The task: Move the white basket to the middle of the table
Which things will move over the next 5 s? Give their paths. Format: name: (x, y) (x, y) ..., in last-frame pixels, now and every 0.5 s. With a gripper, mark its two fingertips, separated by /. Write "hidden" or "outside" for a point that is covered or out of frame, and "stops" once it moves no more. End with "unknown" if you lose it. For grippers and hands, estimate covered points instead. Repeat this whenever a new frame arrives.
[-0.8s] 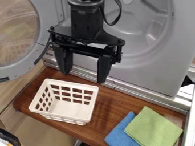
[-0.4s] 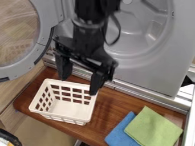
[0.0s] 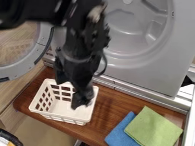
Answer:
white plastic basket: (64, 101) (64, 101) (64, 101) (64, 101) (63, 101) (60, 102) (55, 99) (48, 91) (47, 88) (59, 87) (71, 90)
black robot gripper: (59, 84)/(74, 109) (61, 94)/(63, 116) (61, 100)/(59, 123) (61, 105)/(58, 126) (60, 109)/(59, 124) (59, 111)/(59, 119) (55, 107)/(56, 113) (51, 97)/(55, 103) (56, 94)/(62, 100) (69, 92)/(74, 98) (81, 97)/(87, 102)

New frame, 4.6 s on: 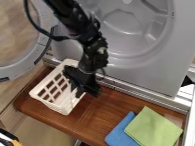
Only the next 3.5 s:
white plastic basket: (62, 87) (73, 91) (84, 95) (89, 97) stops
black robot gripper: (72, 91)/(78, 97) (84, 98)/(89, 103) (95, 105)/(101, 109) (96, 99)/(107, 107) (90, 86)/(105, 101) (76, 76)/(91, 93) (57, 64)/(73, 77) (52, 55)/(68, 68)

